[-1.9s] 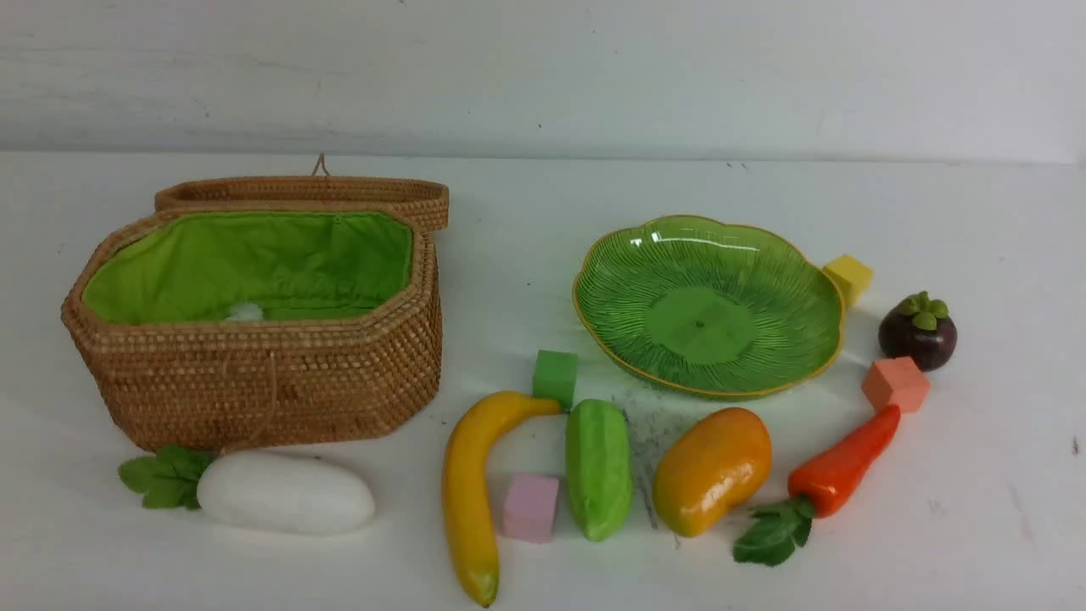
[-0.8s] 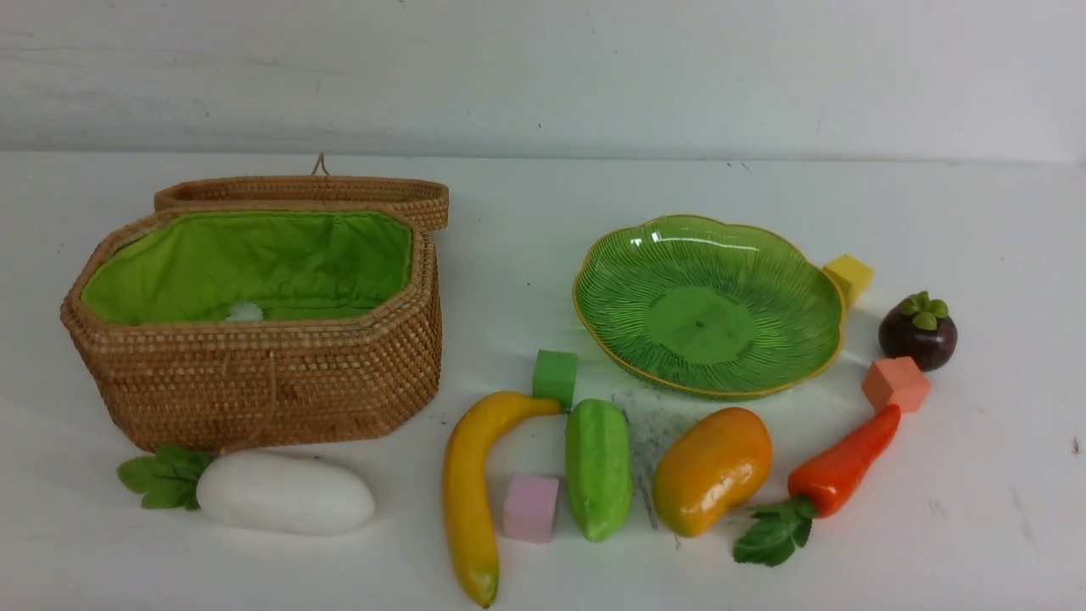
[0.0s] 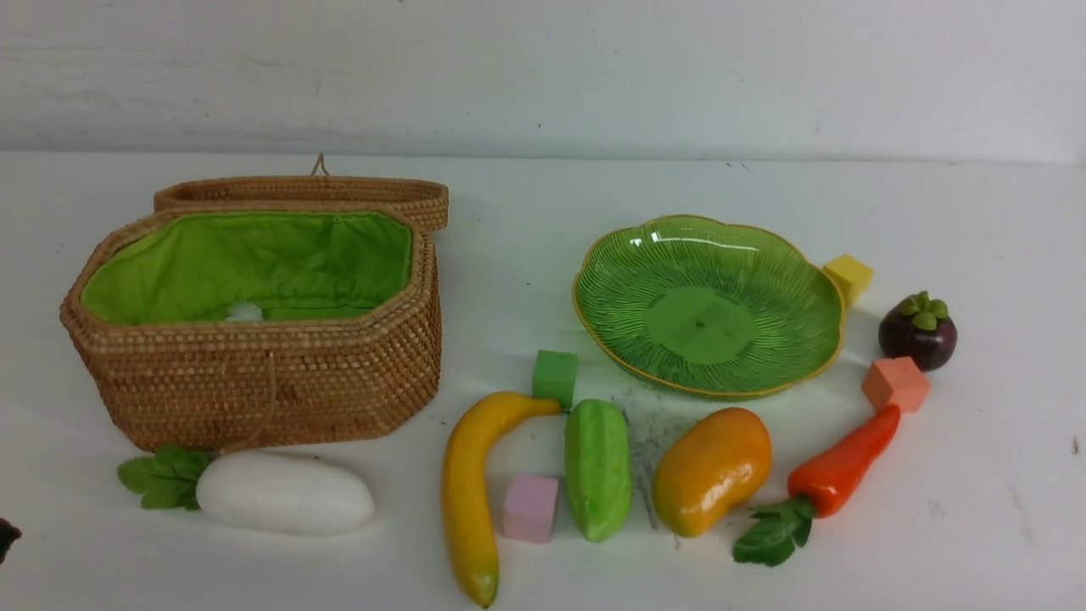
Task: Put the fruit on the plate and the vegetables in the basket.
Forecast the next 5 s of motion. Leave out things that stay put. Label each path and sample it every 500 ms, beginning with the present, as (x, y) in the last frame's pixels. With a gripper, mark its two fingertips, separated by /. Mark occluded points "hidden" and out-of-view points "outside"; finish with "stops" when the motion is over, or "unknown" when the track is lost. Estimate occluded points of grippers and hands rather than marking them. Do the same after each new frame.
white radish with green leaves: (258, 489) (258, 489) (258, 490) (257, 494) (255, 497) (253, 481) (244, 381) (235, 281) (233, 232) (292, 305) hidden
robot's left gripper: outside (111, 572)/(111, 572) (204, 581)/(204, 581) (274, 558)/(274, 558) (300, 488)/(310, 553) (302, 481)/(293, 556) (276, 538)/(272, 607) (220, 310)/(255, 388) (259, 173)/(295, 233) (261, 163)/(299, 239) (395, 310)/(407, 313)

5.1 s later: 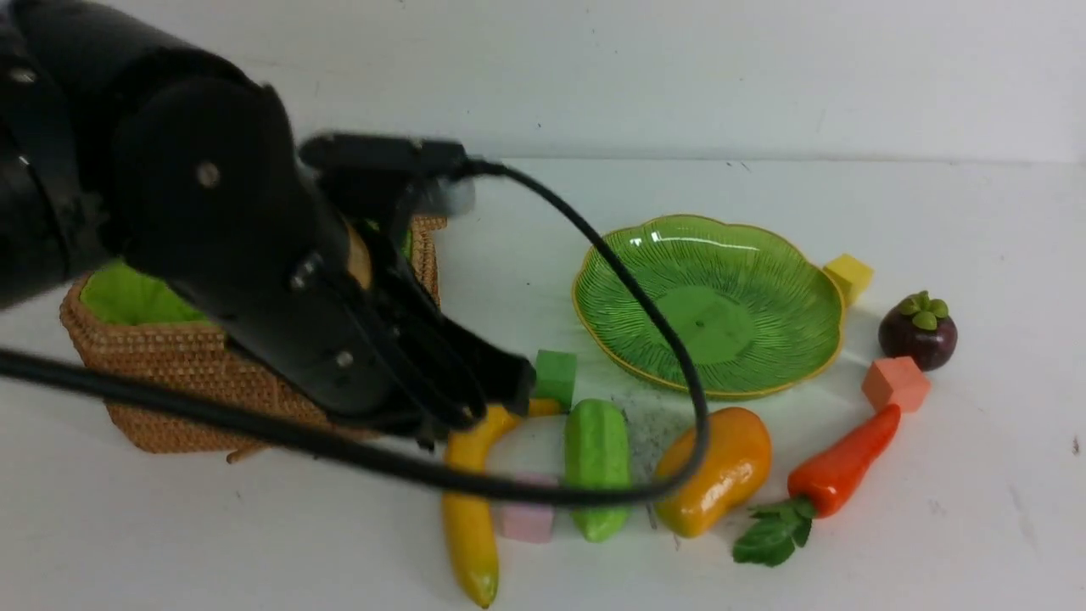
yellow banana: (480, 485) (480, 485) (484, 486) (505, 464) (536, 341) (764, 207) (706, 280) (697, 279) (687, 278) stops
green cucumber: (597, 468) (597, 468) (603, 473) (625, 489) stops
robot's left gripper: (435, 420)/(435, 420) (458, 486)/(516, 498) (442, 497)/(499, 514) (446, 518)/(487, 529) (475, 390)/(522, 400) (692, 239)/(729, 263) (653, 242)/(702, 280) (659, 137)/(665, 139) (543, 345)/(543, 345) (604, 455)/(665, 497) (596, 468)/(644, 517)

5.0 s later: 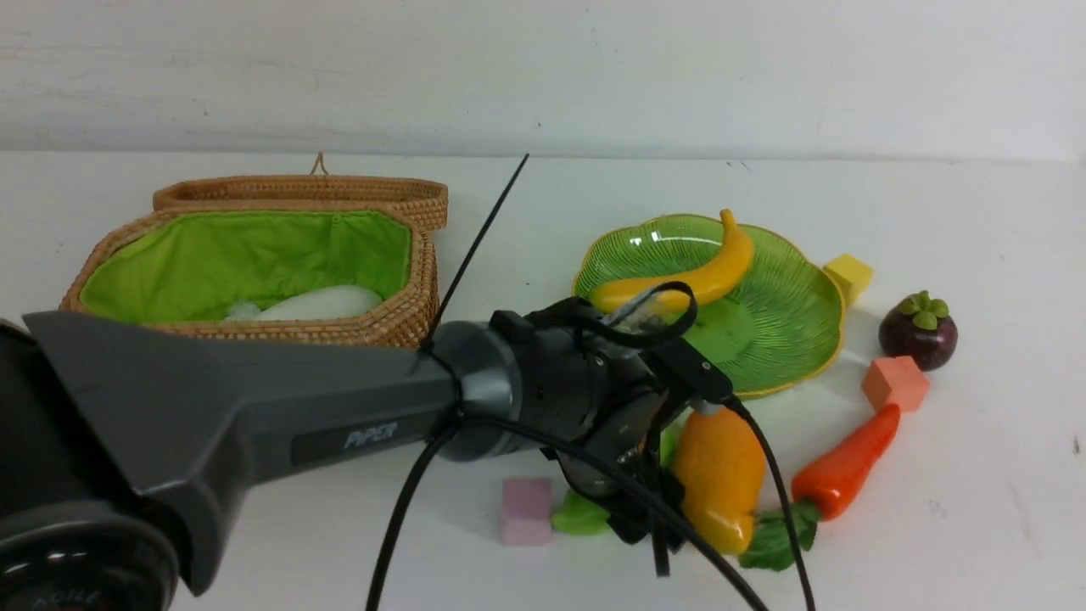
green cucumber: (621, 482) (557, 329) (400, 203) (210, 202) (221, 295) hidden hidden hidden (221, 295) stops
orange mango: (719, 479) (716, 475) (717, 476) (714, 474) (718, 477) (714, 475) (705, 473) (695, 471) (679, 461) (701, 359) (755, 247)
robot's left gripper: (596, 468)/(644, 517) (593, 369)/(644, 413) (283, 168)/(336, 223) (198, 182)/(242, 240) (300, 182)/(335, 200) (645, 447)/(654, 454) (681, 434)/(759, 490) (680, 440)/(739, 494) (647, 454)/(705, 510) (717, 284)/(788, 334) (700, 271)/(765, 313)

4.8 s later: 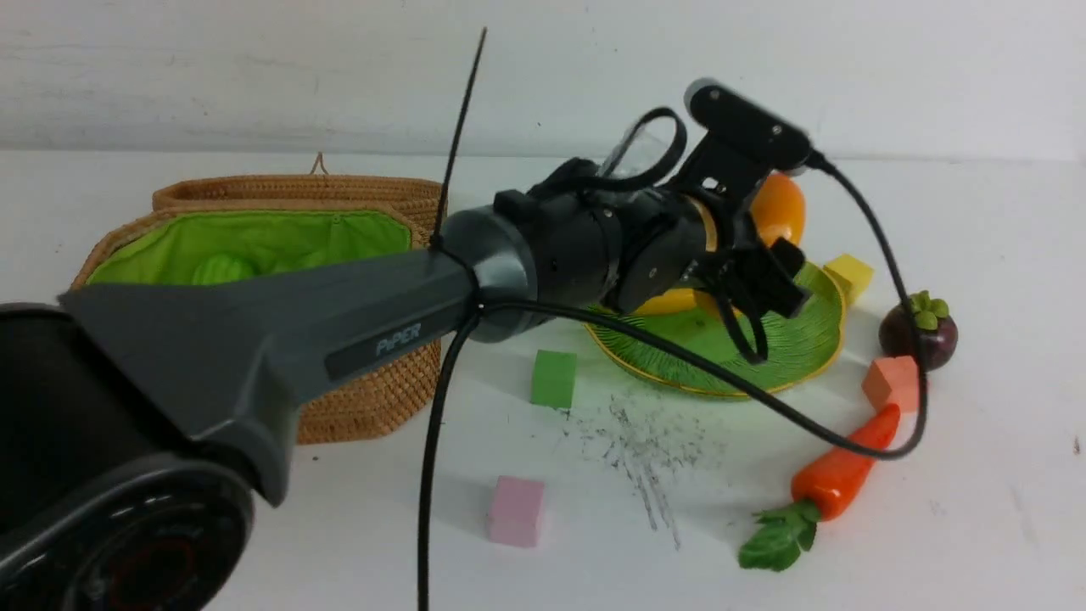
orange mango: (755, 229) (754, 275) (743, 305) stops
orange carrot with green leaves: (825, 487) (825, 487) (825, 487) (825, 487) (825, 487) (842, 502) (864, 521) (541, 272) (348, 122) hidden hidden
robot's left gripper: (725, 231)/(789, 271) (722, 238)/(796, 285) (602, 175)/(602, 175) (116, 473)/(116, 473) outside outside outside outside outside outside outside
robot's right gripper: outside outside outside (982, 402)/(1026, 404) (855, 439)/(917, 465) (807, 477)/(873, 511) (824, 501)/(878, 521) (634, 196)/(685, 203) (231, 132)/(281, 108) (242, 187)/(313, 131) (624, 32)/(625, 32)

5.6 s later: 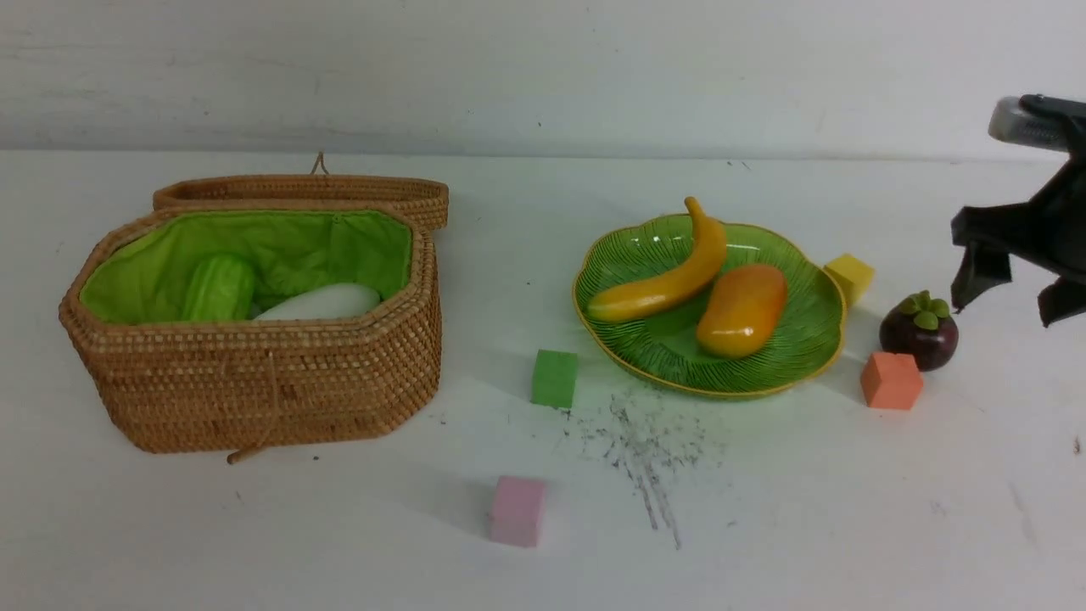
orange mango: (743, 311) (743, 311) (743, 311) (743, 311) (743, 311) (749, 309) (765, 304) stops
dark purple mangosteen: (918, 333) (918, 333) (923, 333) (839, 283) (739, 267) (688, 314) (686, 313) (674, 319) (663, 322) stops
robot's right gripper: (952, 298)/(1032, 310) (892, 308)/(969, 321) (878, 336)/(947, 346) (894, 304)/(961, 313) (687, 273)/(748, 270) (650, 295)/(720, 282) (761, 232)/(791, 224) (1060, 435)/(1064, 435) outside outside outside

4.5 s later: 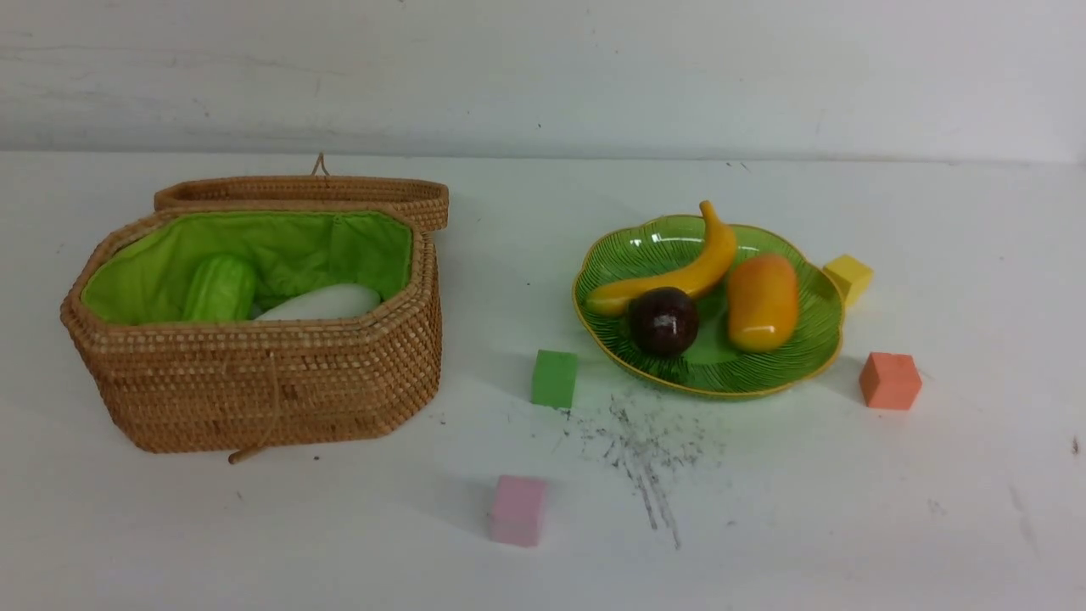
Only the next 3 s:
robot's left gripper: outside outside outside outside (50, 601)/(50, 601) outside outside

